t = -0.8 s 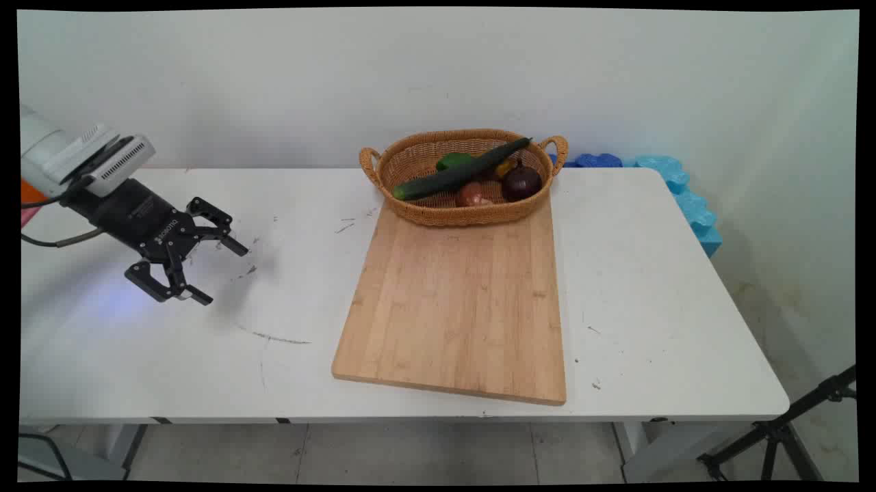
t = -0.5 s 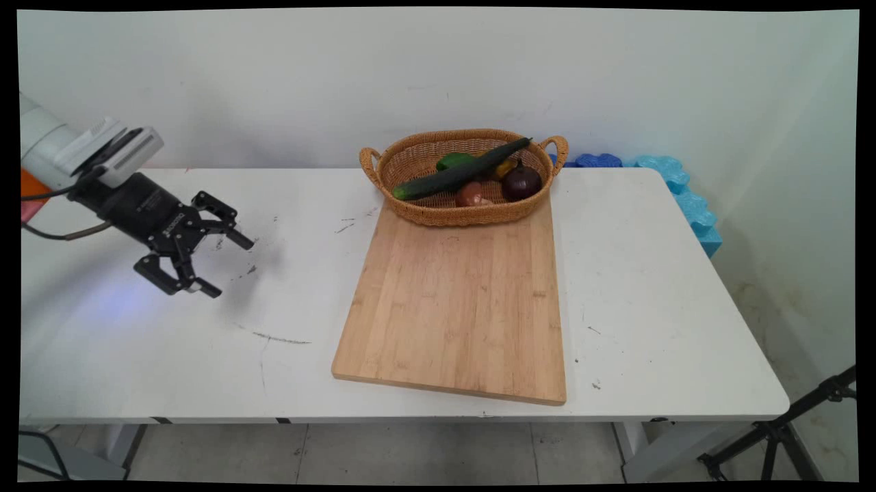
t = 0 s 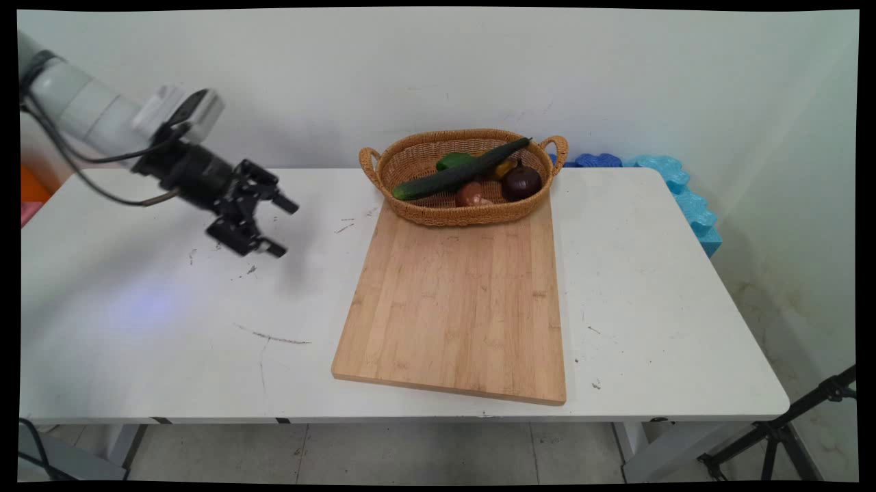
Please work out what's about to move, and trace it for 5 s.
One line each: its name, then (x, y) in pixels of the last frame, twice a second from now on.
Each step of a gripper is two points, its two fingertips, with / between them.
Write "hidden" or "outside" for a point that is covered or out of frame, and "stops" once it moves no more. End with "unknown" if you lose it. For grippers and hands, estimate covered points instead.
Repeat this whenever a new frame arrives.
dark green cucumber: (461, 172) (461, 172) (461, 172) (461, 172) (461, 172) (461, 172) (465, 173) (464, 166) (455, 163) (450, 184) (449, 236)
black two-finger gripper: (283, 253)/(296, 209) (346, 216)/(345, 177) (395, 192)/(385, 157) (419, 185)/(408, 154) (432, 192)/(421, 164) (443, 199)/(433, 171) (445, 197)/(439, 176) (442, 187)/(436, 169) (428, 186)/(424, 168) (416, 208)/(414, 189) (411, 258)/(407, 236)

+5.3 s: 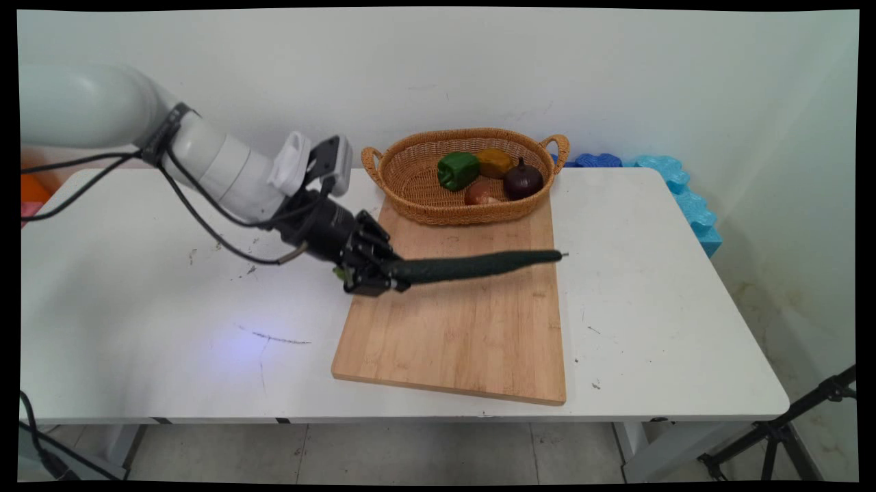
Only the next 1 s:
dark green cucumber: (448, 268) (453, 303) (457, 333)
black two-finger gripper: (407, 287)/(402, 264) (409, 320)/(410, 292) (411, 348)/(416, 317)

